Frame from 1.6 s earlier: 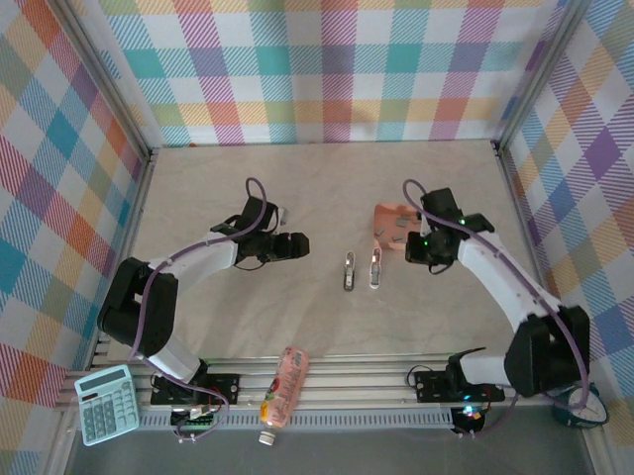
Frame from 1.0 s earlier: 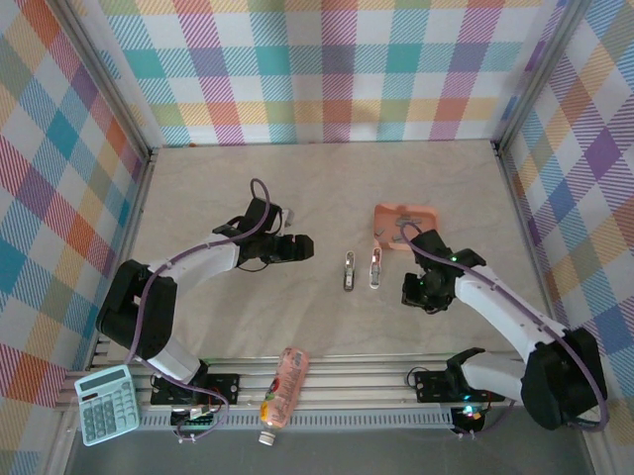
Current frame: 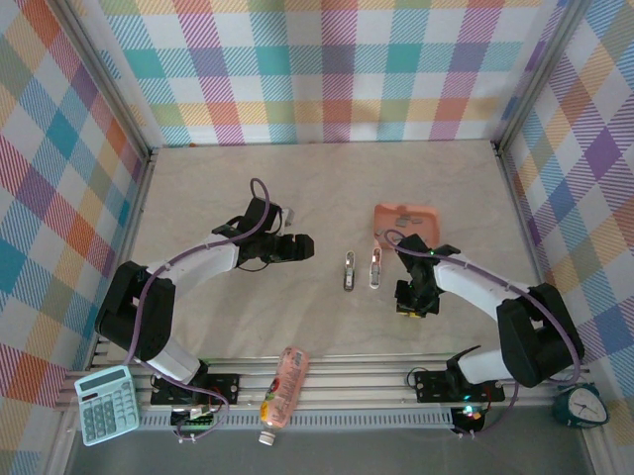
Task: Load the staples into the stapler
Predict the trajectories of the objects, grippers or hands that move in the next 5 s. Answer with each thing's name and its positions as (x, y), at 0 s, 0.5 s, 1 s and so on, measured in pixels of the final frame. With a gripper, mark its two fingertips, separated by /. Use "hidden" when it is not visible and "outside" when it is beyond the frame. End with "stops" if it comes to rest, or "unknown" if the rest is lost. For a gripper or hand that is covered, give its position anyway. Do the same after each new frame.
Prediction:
robot's left gripper: (290, 254)/(312, 251) (290, 254)/(312, 251) (291, 254)/(312, 252) (291, 255)/(312, 253) (291, 257)/(312, 254) (291, 257)/(312, 254) (291, 257)/(313, 255) (292, 264)/(314, 259) (292, 268)/(313, 259) (280, 262)/(300, 249) (278, 265)/(298, 252)
robot's right gripper: (403, 312)/(409, 313) (402, 314)/(410, 316) (403, 308)/(414, 311) (401, 312)/(411, 314) (402, 312)/(408, 314) (401, 301)/(405, 302) (388, 286)/(392, 286) (360, 268)/(364, 268) (350, 271)/(354, 271) stops

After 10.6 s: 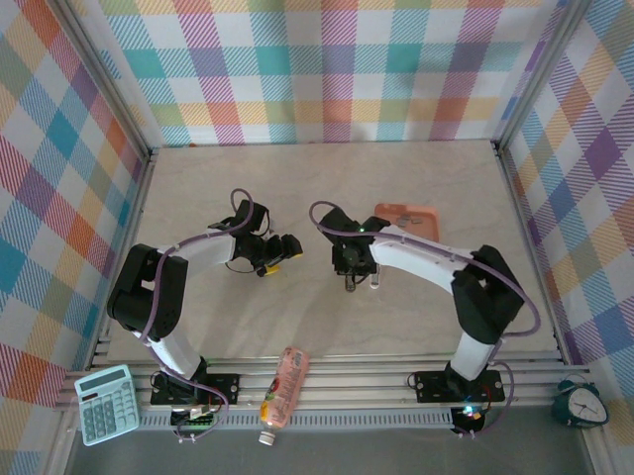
robot's left gripper: (279, 267)/(299, 254) (282, 251)/(302, 242) (323, 223)/(342, 220) (346, 244)/(362, 244) (351, 261)/(366, 261) (349, 261)/(363, 261) (350, 265)/(364, 265) (351, 273)/(366, 274) (320, 262)/(341, 261) (292, 269)/(313, 265) (292, 270)/(313, 266)
robot's right gripper: (345, 267)/(354, 267) (363, 270)/(380, 272) (378, 276)/(397, 279) (374, 291)/(391, 296) (375, 291)/(391, 297) (375, 294)/(391, 301) (373, 298)/(389, 305) (370, 298)/(385, 305) (361, 288)/(375, 294) (355, 282)/(367, 287) (353, 281)/(365, 286)

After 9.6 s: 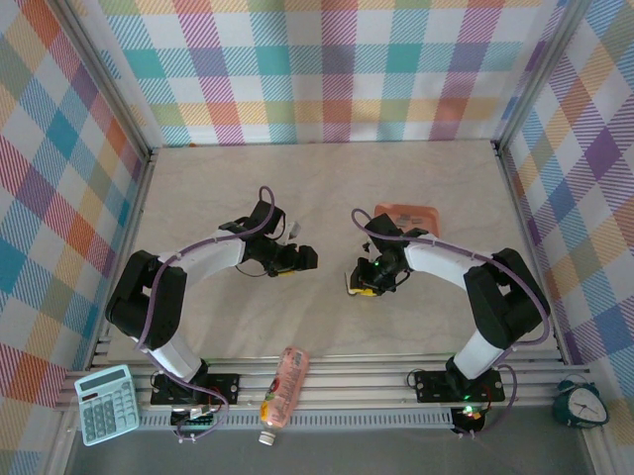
robot's left gripper: (294, 271)/(315, 266) (294, 271)/(315, 266) (308, 242)/(328, 239) (359, 230)/(379, 230) (379, 241)/(396, 242) (382, 257)/(396, 258) (380, 267)/(394, 270) (369, 267)/(386, 270) (346, 251)/(364, 252) (343, 252)/(361, 252) (341, 253)/(359, 253)
robot's right gripper: (353, 290)/(360, 292) (354, 291)/(364, 293) (363, 269)/(375, 272) (386, 285)/(397, 293) (389, 289)/(398, 296) (389, 286)/(398, 293) (389, 285)/(399, 293) (388, 278)/(397, 286) (378, 278)/(386, 284) (380, 288)/(388, 293) (383, 284)/(393, 290)

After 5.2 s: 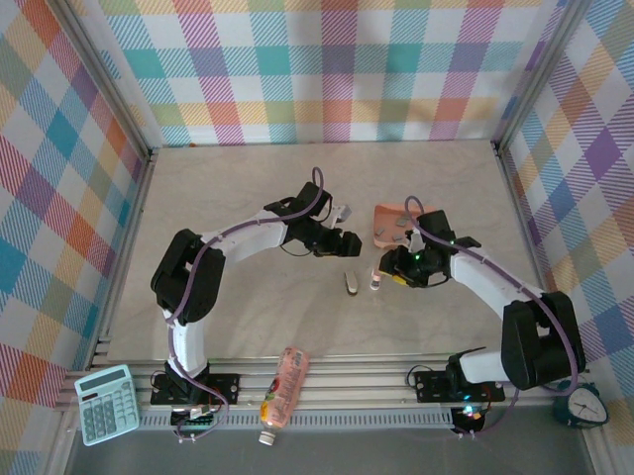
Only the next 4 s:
robot's left gripper: (341, 253)/(359, 253) (340, 251)/(357, 251) (339, 251)/(357, 251) (337, 252)/(355, 252) (294, 229)/(320, 226) (200, 233)/(236, 226) (197, 241)/(232, 237) (193, 240)/(226, 234) (193, 240)/(226, 234)
robot's right gripper: (381, 270)/(392, 276) (378, 273)/(386, 278) (377, 276)/(383, 280) (375, 278)/(382, 281) (381, 255)/(399, 262) (411, 244)/(443, 249) (425, 240)/(458, 244) (418, 229)/(449, 229) (418, 228)/(449, 227)

